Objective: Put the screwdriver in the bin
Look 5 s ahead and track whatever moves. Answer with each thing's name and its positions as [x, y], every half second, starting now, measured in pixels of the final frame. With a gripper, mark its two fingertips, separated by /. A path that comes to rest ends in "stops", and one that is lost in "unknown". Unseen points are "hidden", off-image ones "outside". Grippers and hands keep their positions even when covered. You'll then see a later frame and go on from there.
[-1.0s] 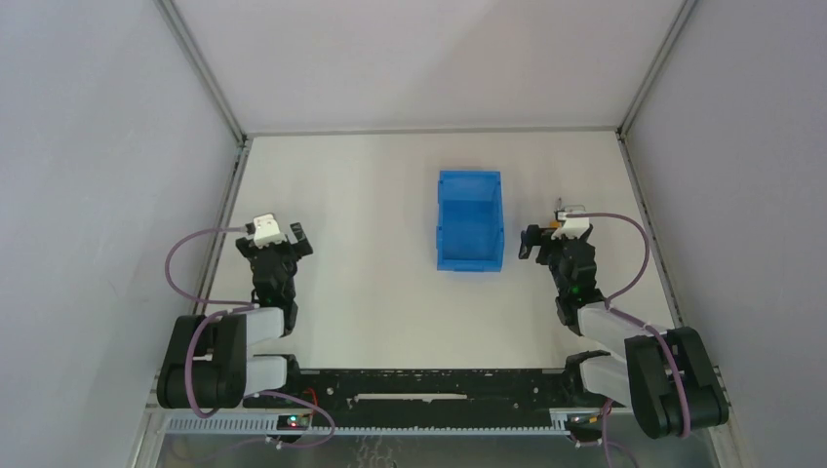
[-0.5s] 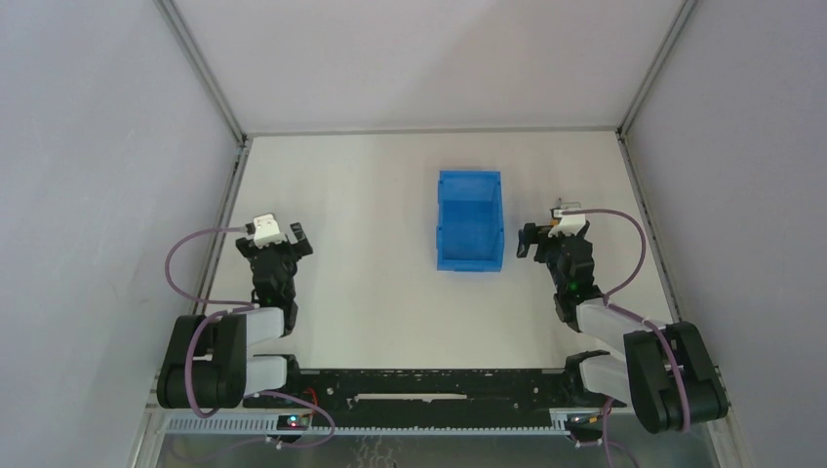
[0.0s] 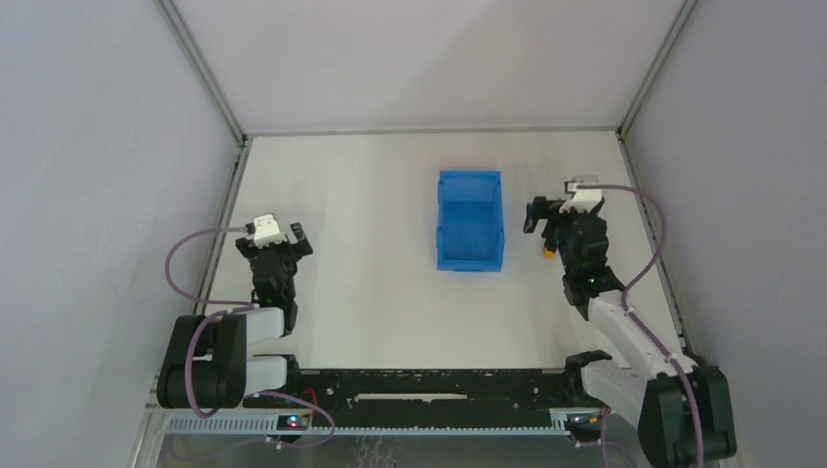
screwdriver with black and orange handle: [553, 230] [553, 230] [553, 230] [553, 230] [553, 230] [553, 230] [553, 230] [556, 222] [572, 181] [568, 160] [555, 148]
right gripper: [527, 231]/[550, 238] [553, 184]/[578, 193] [565, 163]/[593, 171] [556, 167]/[583, 173] [546, 183]/[570, 187] [542, 208]/[563, 212] [545, 227]/[565, 232] [552, 222]/[561, 225] [568, 183]/[578, 187] [563, 165]/[574, 169] [548, 157]/[561, 161]

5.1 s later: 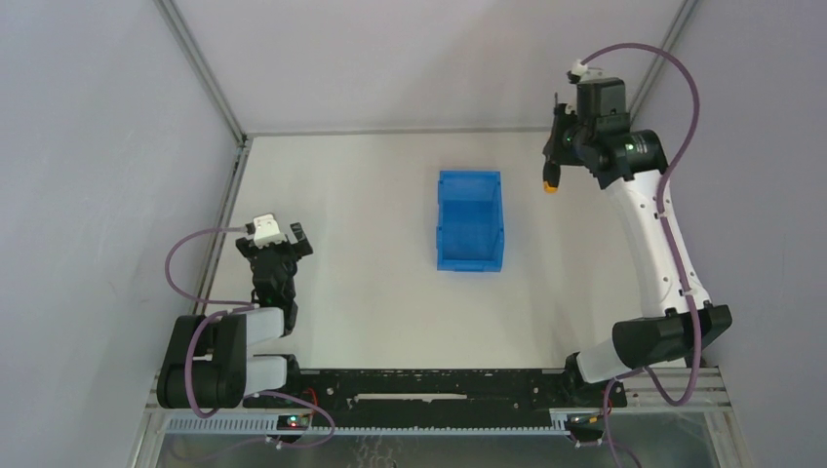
screwdriver with black and orange handle: [553, 146] [503, 154] [474, 163] [471, 206] [465, 226] stops
right gripper: [547, 156]/[560, 160] [497, 163]/[510, 165] [468, 169]/[481, 172] [466, 205]/[477, 207] [460, 224]/[471, 225] [457, 227]/[469, 227] [454, 214]/[471, 215] [455, 178]/[473, 180] [450, 147]/[477, 147] [475, 153]/[501, 153] [520, 156]/[546, 159]

